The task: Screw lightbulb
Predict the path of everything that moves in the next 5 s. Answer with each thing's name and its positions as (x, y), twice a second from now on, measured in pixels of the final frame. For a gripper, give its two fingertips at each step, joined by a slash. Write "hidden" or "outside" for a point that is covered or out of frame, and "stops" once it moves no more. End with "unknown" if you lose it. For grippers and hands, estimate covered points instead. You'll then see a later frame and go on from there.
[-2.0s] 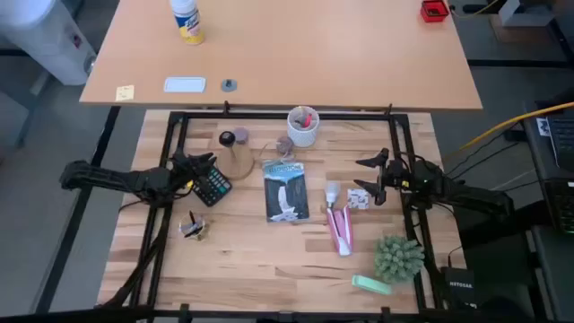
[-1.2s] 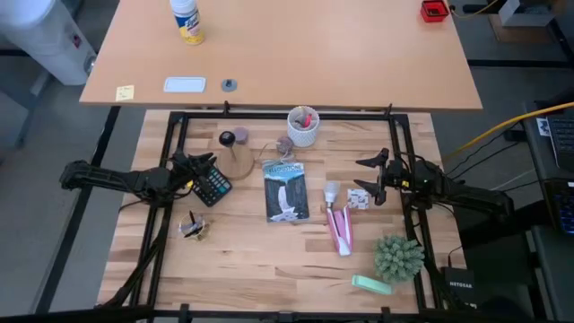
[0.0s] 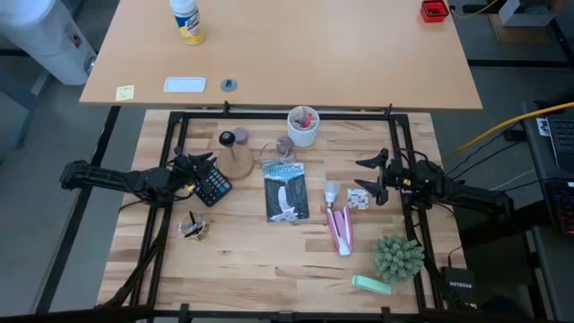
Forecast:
robot's right gripper: (354, 181)/(355, 164) (362, 172)/(360, 158) (356, 171)/(352, 164) (345, 172)/(342, 168) (322, 172)/(323, 167) (324, 187)/(332, 186) (332, 194)/(344, 195) (322, 198)/(336, 199) (319, 194)/(333, 195) (322, 189)/(334, 189) (316, 186)/(327, 185)

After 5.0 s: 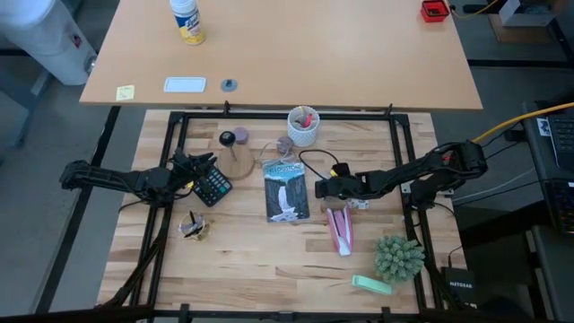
robot's left gripper: (214, 154)/(217, 157) (205, 147)/(208, 149) (209, 150)/(212, 153) (215, 154)/(219, 159) (213, 150)/(218, 155) (208, 139)/(213, 142) (219, 147)/(225, 152) (225, 152)/(231, 159) (225, 147)/(231, 153) (230, 144)/(236, 150) (236, 149)/(240, 153)
robot's right gripper: (316, 186)/(327, 185) (303, 176)/(311, 173) (295, 172)/(301, 166) (293, 176)/(299, 169) (291, 178)/(295, 168) (289, 176)/(292, 165) (286, 184)/(287, 171) stops

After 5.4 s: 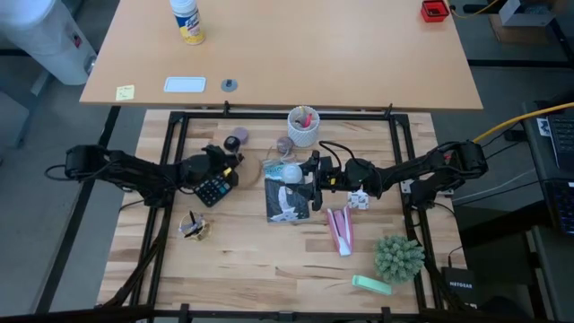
white light bulb: (291, 175) (291, 176) (291, 179) (293, 181) (293, 181) (294, 179) (293, 179) (291, 178) (282, 177) (272, 176) (267, 175)
wooden lamp base with black socket: (240, 164) (258, 183) (279, 199) (278, 197) (273, 195) (267, 192) (269, 197) stops
Yellowstone notebook: (286, 192) (296, 201) (311, 214) stops
robot's left gripper: (244, 159)/(245, 160) (261, 177)/(262, 179) (285, 198)/(285, 200) (283, 186)/(284, 189) (276, 184)/(277, 187) (272, 183)/(273, 186) (274, 189)/(275, 192) (266, 187)/(269, 193) (253, 185)/(257, 194) (242, 188)/(244, 198) (252, 182)/(252, 194)
robot's right gripper: (285, 184)/(286, 170) (285, 184)/(286, 170) (286, 189)/(285, 175) (289, 191)/(286, 176) (288, 191)/(286, 177) (288, 188)/(287, 174) (288, 188)/(287, 174) (288, 188)/(287, 174) (286, 181)/(287, 165) (264, 181)/(266, 164) (260, 183)/(262, 165)

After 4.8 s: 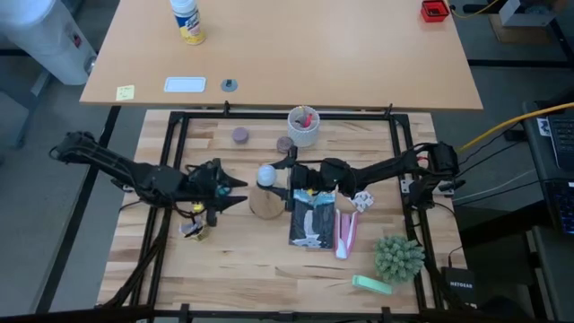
robot's left gripper: (248, 184)/(248, 196) (255, 176)/(256, 188) (253, 167)/(254, 180) (253, 168)/(255, 180) (268, 162)/(271, 175) stops

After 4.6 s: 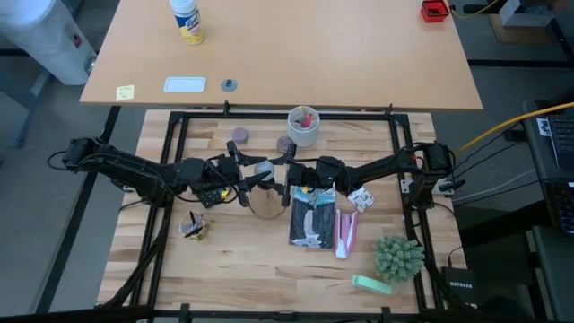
robot's right gripper: (258, 181)/(260, 164) (258, 181)/(261, 163) (255, 183)/(259, 162) (260, 186)/(263, 164) (271, 188)/(275, 167) (282, 178)/(285, 158) (283, 173)/(284, 163) (279, 166)/(281, 156) (272, 171)/(273, 161) stops

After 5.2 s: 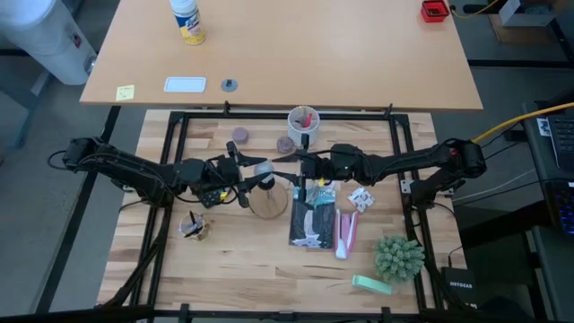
robot's left gripper: (269, 163)/(272, 175) (269, 163)/(272, 175) (268, 163)/(272, 175) (268, 163)/(272, 175) (268, 162)/(271, 174) (268, 160)/(271, 172) (258, 159)/(261, 172) (260, 184)/(261, 196) (258, 176)/(261, 188) stops

